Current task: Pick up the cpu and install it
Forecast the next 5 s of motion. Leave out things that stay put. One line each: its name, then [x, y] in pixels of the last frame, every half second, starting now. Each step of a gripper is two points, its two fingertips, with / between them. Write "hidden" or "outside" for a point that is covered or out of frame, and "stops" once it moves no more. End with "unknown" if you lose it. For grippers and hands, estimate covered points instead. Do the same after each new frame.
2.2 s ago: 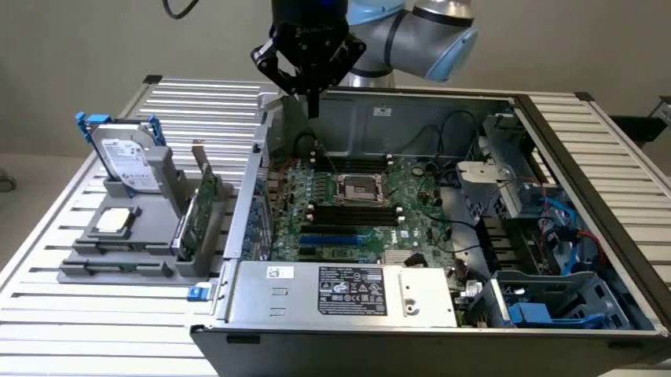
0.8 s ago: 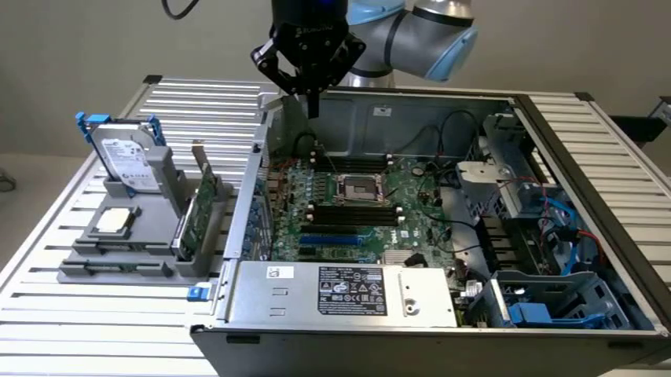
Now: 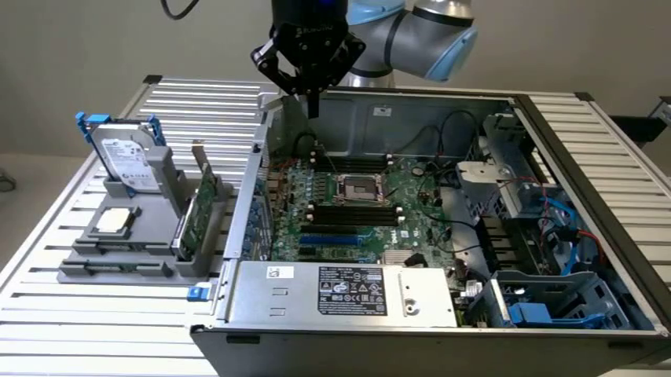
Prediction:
gripper: [311, 113]/[311, 113] [311, 113]/[311, 113] [311, 113]/[311, 113] [311, 113]/[311, 113] [311, 113]/[311, 113] [310, 113]/[309, 113] [299, 115]/[299, 115] [290, 118]/[289, 118] [281, 121]/[280, 121] [268, 120]/[267, 121] [264, 115]/[263, 115]

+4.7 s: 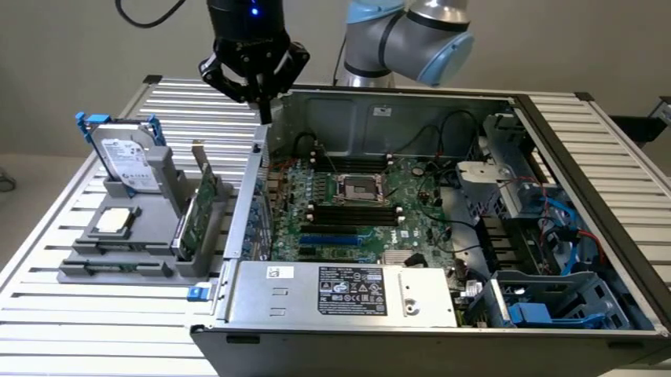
gripper: [265, 118]/[265, 119] [263, 113]/[262, 113] [262, 110]/[262, 110] [255, 109]/[254, 109] [241, 108]/[241, 108] [236, 107]/[236, 107] [230, 106]/[230, 106] [217, 105]/[217, 105] [207, 105]/[206, 105] [196, 104]/[196, 104] [181, 105]/[180, 105]

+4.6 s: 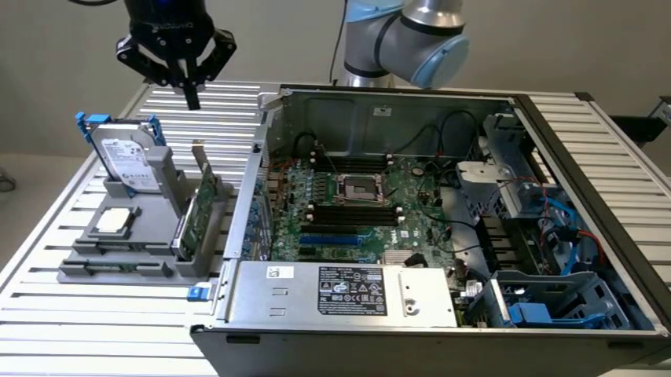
gripper: [194, 104]/[193, 104] [177, 105]/[177, 105] [159, 106]/[159, 106] [141, 107]/[141, 107] [124, 109]/[123, 109] [109, 111]/[109, 111] [101, 115]/[100, 115] [98, 120]/[97, 120] [95, 123]/[95, 123] [89, 125]/[88, 125] [82, 128]/[81, 128]

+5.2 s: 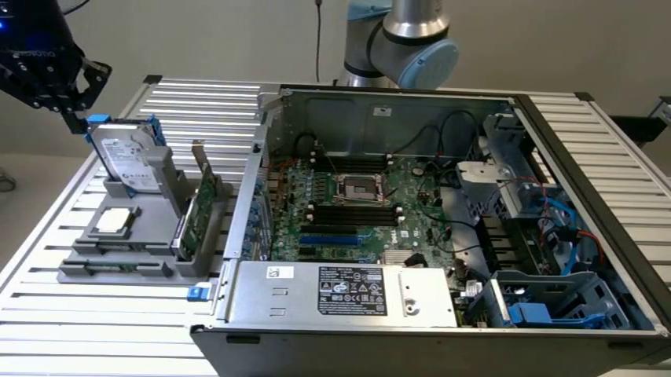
gripper: [81, 129]/[80, 129] [81, 129]/[80, 129] [76, 130]/[76, 130] [76, 130]/[76, 130] [76, 130]/[76, 130] [77, 130]/[74, 130] [86, 130]/[65, 129] [91, 131]/[53, 130] [94, 136]/[50, 135] [96, 142]/[54, 140] [97, 149]/[55, 146]

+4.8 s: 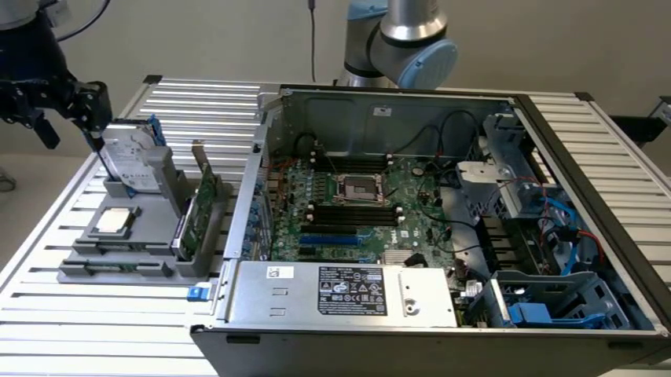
gripper: [97, 146]/[55, 143] [96, 154]/[54, 151] [93, 168]/[50, 165] [96, 180]/[53, 177] [110, 185]/[68, 183] [115, 190]/[74, 187] [118, 192]/[77, 190] [118, 194]/[78, 192] [119, 196]/[79, 194] stops

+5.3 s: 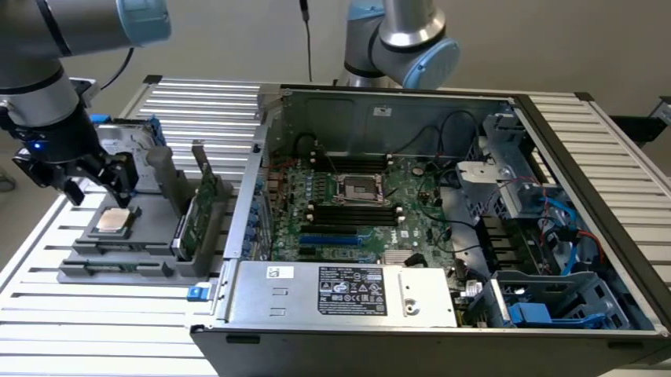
gripper: [123, 203]/[80, 201] [124, 206]/[82, 204] [125, 210]/[83, 208] [127, 214]/[86, 212] [130, 217]/[89, 215] stops

